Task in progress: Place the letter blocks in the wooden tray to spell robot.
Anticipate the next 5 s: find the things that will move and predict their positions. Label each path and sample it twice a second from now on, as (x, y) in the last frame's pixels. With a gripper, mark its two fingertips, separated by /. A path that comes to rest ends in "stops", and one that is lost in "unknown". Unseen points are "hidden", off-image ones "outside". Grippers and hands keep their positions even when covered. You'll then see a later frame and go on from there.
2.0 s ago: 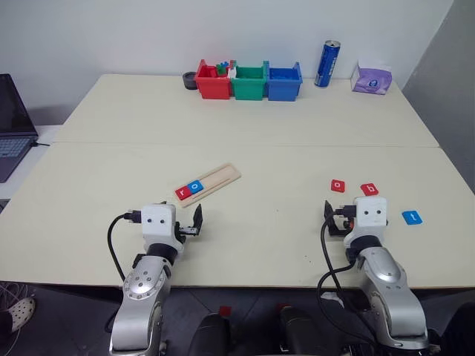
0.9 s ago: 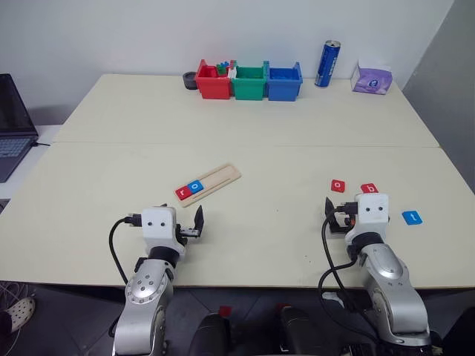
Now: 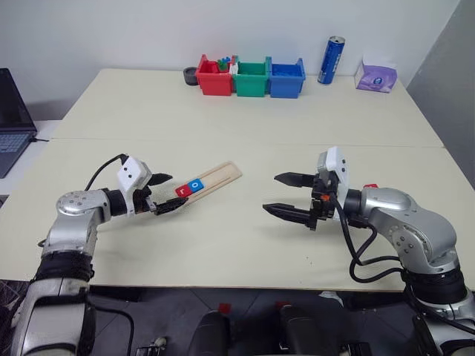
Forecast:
wooden tray: (207, 185) (207, 185) (207, 185) (224, 192) (249, 204) (267, 214) (270, 219) stops
red letter r block: (183, 193) (183, 193) (183, 193) (197, 197) (221, 205) (239, 211) (241, 214) stops
blue letter o block: (194, 186) (194, 186) (194, 186) (210, 193) (234, 203) (252, 211) (255, 214) stops
left gripper: (173, 177)/(189, 199) (180, 182)/(192, 203) (180, 182)/(193, 203) (198, 187)/(206, 210) (224, 195)/(227, 220) (243, 200)/(242, 227) (246, 204)/(244, 230) (245, 204)/(242, 231) (244, 202)/(240, 230) (242, 200)/(239, 229) (249, 195)/(254, 229)
right gripper: (262, 206)/(274, 177) (260, 205)/(274, 177) (260, 203)/(275, 176) (273, 212)/(286, 181) (294, 224)/(305, 190) (304, 228)/(314, 193) (301, 229)/(311, 195) (299, 230)/(309, 196) (300, 229)/(310, 196) (300, 229)/(311, 196) (327, 207)/(352, 190)

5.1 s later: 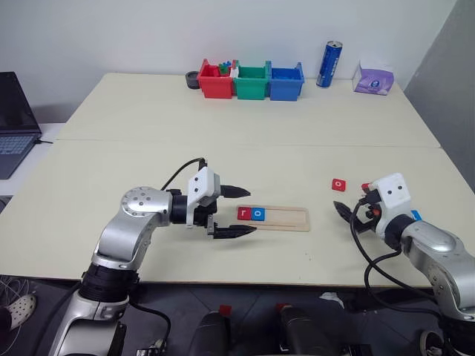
red letter b block: (369, 189) (368, 188) (366, 187) (366, 193) (361, 208) (338, 233) (337, 234) (336, 234) (323, 230) (281, 216) (275, 215)
left gripper: (251, 194)/(258, 228) (264, 193)/(275, 227) (273, 194)/(287, 228) (262, 197)/(278, 230) (247, 205)/(264, 239) (231, 228)/(247, 266) (226, 232)/(240, 272) (224, 231)/(240, 271) (226, 223)/(243, 263) (213, 218)/(233, 254) (210, 222)/(230, 259)
right gripper: (333, 201)/(362, 188) (347, 193)/(374, 187) (351, 187)/(378, 184) (355, 193)/(376, 191) (353, 208)/(370, 206) (329, 233)/(349, 228) (335, 238)/(353, 219) (329, 245)/(337, 221) (319, 237)/(323, 223) (278, 223)/(280, 208) (271, 223)/(273, 207)

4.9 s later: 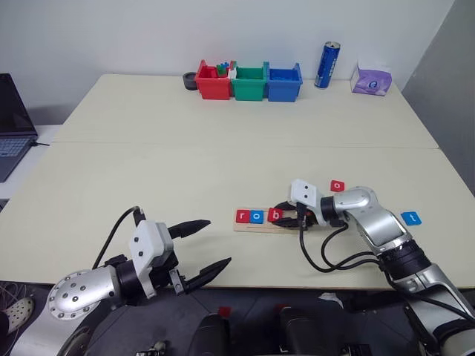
left gripper: (211, 222)/(232, 258) (207, 224)/(226, 261) (203, 225)/(223, 262) (207, 220)/(226, 257) (212, 217)/(231, 253) (213, 222)/(232, 260) (211, 222)/(231, 258) (213, 220)/(232, 257) (210, 222)/(230, 259) (214, 208)/(235, 242) (215, 209)/(236, 243)
right gripper: (272, 222)/(274, 207) (269, 227)/(272, 206) (267, 232)/(271, 202) (297, 204)/(312, 181) (282, 223)/(290, 208) (265, 227)/(266, 224) (265, 225)/(266, 222) (269, 223)/(271, 220) (301, 202)/(308, 194) (323, 191)/(349, 183) (322, 187)/(348, 184)

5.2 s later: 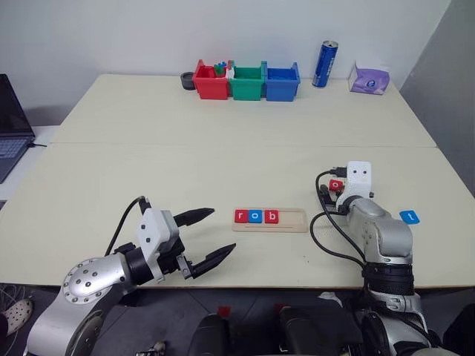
red letter o block: (336, 186) (332, 202) (328, 222) (329, 230) (330, 231) (323, 228) (307, 223) (290, 217) (287, 216) stops
left gripper: (215, 210)/(237, 243) (215, 212)/(236, 246) (215, 214)/(236, 249) (218, 215)/(238, 251) (225, 218)/(243, 256) (229, 220)/(245, 261) (227, 220)/(244, 260) stops
right gripper: (322, 186)/(347, 185) (319, 203)/(342, 199) (313, 225)/(339, 217) (314, 240)/(334, 217) (325, 245)/(330, 216) (319, 242)/(320, 218) (304, 234)/(305, 213) (288, 226)/(289, 209) (286, 225)/(288, 204) (289, 226)/(292, 197) (293, 219)/(294, 207)

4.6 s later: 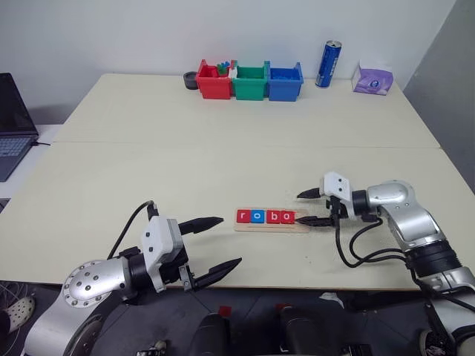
blue letter t block: hidden (411, 218) (411, 218) (411, 218) (411, 218) hidden (410, 218) (410, 217) (411, 217) (405, 215) (335, 214)
left gripper: (224, 220)/(242, 258) (224, 220)/(242, 259) (223, 221)/(242, 260) (223, 221)/(241, 260) (223, 222)/(241, 260) (227, 220)/(244, 259) (232, 217)/(250, 257) (233, 217)/(251, 256) (234, 220)/(250, 260) stops
right gripper: (295, 220)/(296, 197) (293, 218)/(293, 210) (291, 218)/(291, 215) (291, 218)/(291, 215) (293, 218)/(293, 214) (312, 214)/(323, 208) (355, 210)/(384, 204) (389, 213)/(419, 211) (394, 214)/(422, 214) (397, 219)/(414, 214) (329, 217)/(344, 212)

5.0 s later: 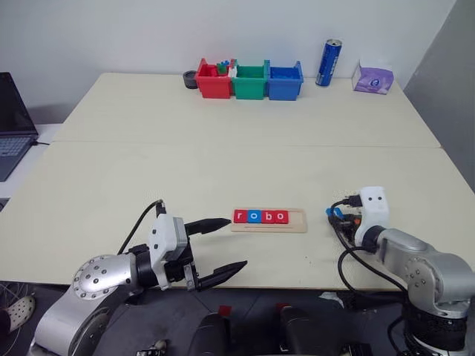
blue letter t block: (335, 214) (332, 216) (330, 218) (328, 220) (331, 223) (335, 226) (332, 221) (332, 219) (332, 219) (328, 217) (311, 215)
left gripper: (232, 221)/(248, 261) (232, 220)/(248, 260) (232, 219)/(248, 259) (232, 218)/(249, 259) (232, 218)/(249, 259) (232, 218)/(249, 259) (200, 232)/(218, 271) (167, 251)/(185, 291) (173, 245)/(189, 291) (179, 245)/(195, 292) (179, 245)/(195, 292)
right gripper: (329, 217)/(344, 212) (329, 222)/(340, 209) (328, 227)/(336, 206) (327, 226)/(332, 198) (329, 228)/(332, 201) (331, 231)/(333, 205) (334, 231)/(338, 205) (336, 233)/(341, 208) (335, 232)/(340, 207) (330, 225)/(334, 212) (312, 223)/(315, 209)

